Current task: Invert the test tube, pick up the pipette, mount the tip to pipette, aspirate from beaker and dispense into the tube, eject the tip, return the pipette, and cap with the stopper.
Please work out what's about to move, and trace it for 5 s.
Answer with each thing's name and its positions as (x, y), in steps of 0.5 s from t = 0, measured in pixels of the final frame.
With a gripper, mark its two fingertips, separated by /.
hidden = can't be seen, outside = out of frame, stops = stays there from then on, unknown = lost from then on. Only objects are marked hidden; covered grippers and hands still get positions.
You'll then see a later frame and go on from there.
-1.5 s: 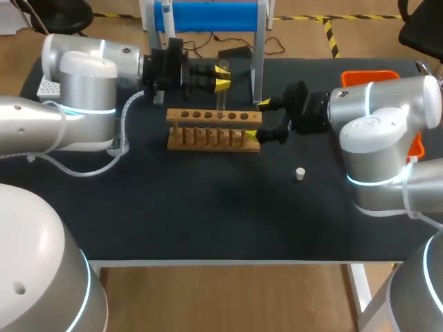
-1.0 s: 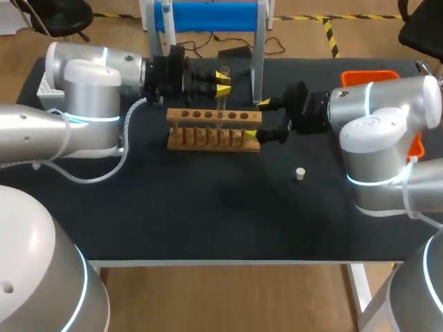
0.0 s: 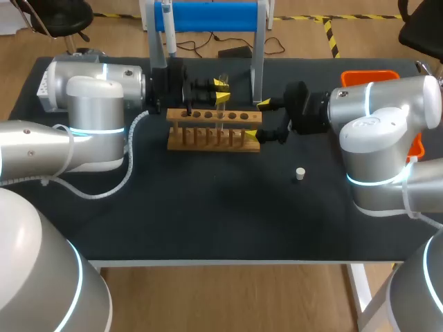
robot's left gripper: (229, 88)/(230, 94) (227, 91)/(229, 96) (227, 92)/(229, 99) (223, 82)/(230, 105) (196, 66)/(206, 88) (161, 67)/(177, 87) (150, 68)/(167, 86) (76, 70)/(101, 83) (38, 77)/(68, 84) (42, 75)/(73, 82) (35, 78)/(66, 83)

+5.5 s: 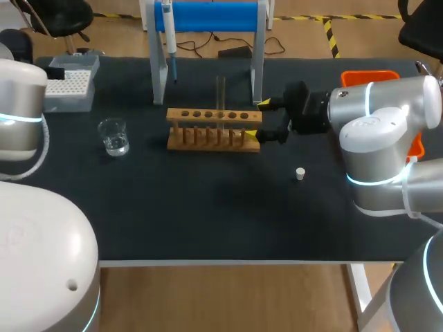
robot's left gripper: (31, 73)/(62, 74) (42, 69)/(72, 69) (52, 69)/(76, 69) (57, 69)/(73, 69) (59, 70)/(73, 71) (61, 71)/(73, 71) (63, 71)/(73, 71) (64, 72)/(72, 72) stops

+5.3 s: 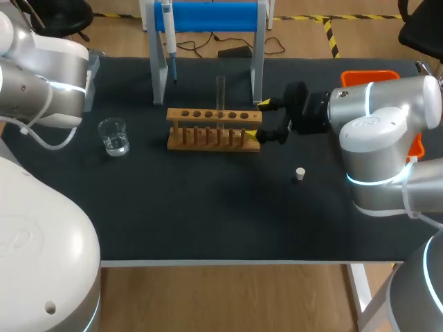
translucent blue pipette tip: hidden hidden hidden hidden hidden hidden hidden (106, 58) (150, 57) (179, 62) (191, 70)
robot's left gripper: (68, 74)/(70, 74) (68, 73)/(70, 73) (66, 68)/(68, 68) (62, 59)/(64, 60) (66, 47)/(68, 47) (91, 47)/(93, 48) (80, 46)/(82, 48) (105, 46)/(107, 48) (149, 45)/(150, 46) (185, 52)/(186, 54) (196, 58)/(197, 59)

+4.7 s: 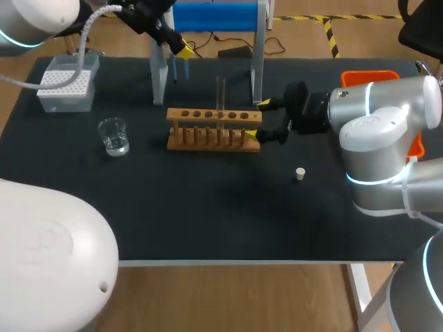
translucent blue pipette tip: (186, 65) (195, 73) (199, 76) stops
robot's left gripper: (190, 53)/(191, 54) (198, 61)/(199, 62) (203, 64)/(203, 65) stops
robot's right gripper: (245, 134)/(255, 110) (245, 134)/(256, 110) (245, 134)/(256, 110) (245, 134)/(256, 110) (245, 134)/(256, 110) (244, 133)/(253, 107) (242, 130)/(247, 100) (219, 112)/(223, 84) (201, 97)/(203, 70) (194, 93)/(196, 69) (191, 84)/(191, 72)

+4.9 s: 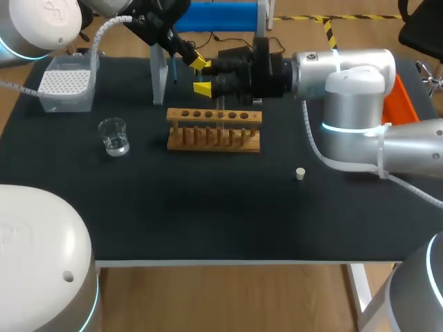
translucent blue pipette tip: (200, 77) (200, 77) (200, 77) (200, 77) (200, 77) (200, 77) (206, 80) (245, 94) (294, 108) (318, 120) (319, 123)
robot's left gripper: (203, 64)/(204, 65) (204, 64)/(204, 65) (204, 64)/(204, 65) (204, 64)/(204, 65) (204, 64)/(204, 65) (203, 63)/(204, 65) (202, 60)/(206, 69) (199, 55)/(209, 75) stops
robot's right gripper: (191, 86)/(192, 71) (191, 83)/(191, 72) (188, 82)/(189, 73) (191, 81)/(191, 72) (191, 80)/(191, 73) (189, 77)/(189, 75) (193, 79)/(192, 77) (236, 97)/(236, 96) (287, 112)/(287, 110) (307, 123)/(306, 121) (309, 128)/(308, 126)

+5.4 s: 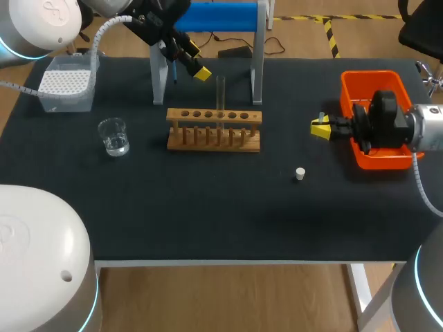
robot's left gripper: (199, 55)/(209, 75) (187, 55)/(200, 73) (126, 52)/(150, 60) (127, 46)/(158, 46) (125, 30)/(160, 32) (131, 25)/(165, 27) (141, 18)/(174, 21) (153, 17)/(186, 18) (152, 14)/(184, 16) (153, 12)/(185, 14) (157, 12)/(182, 14)

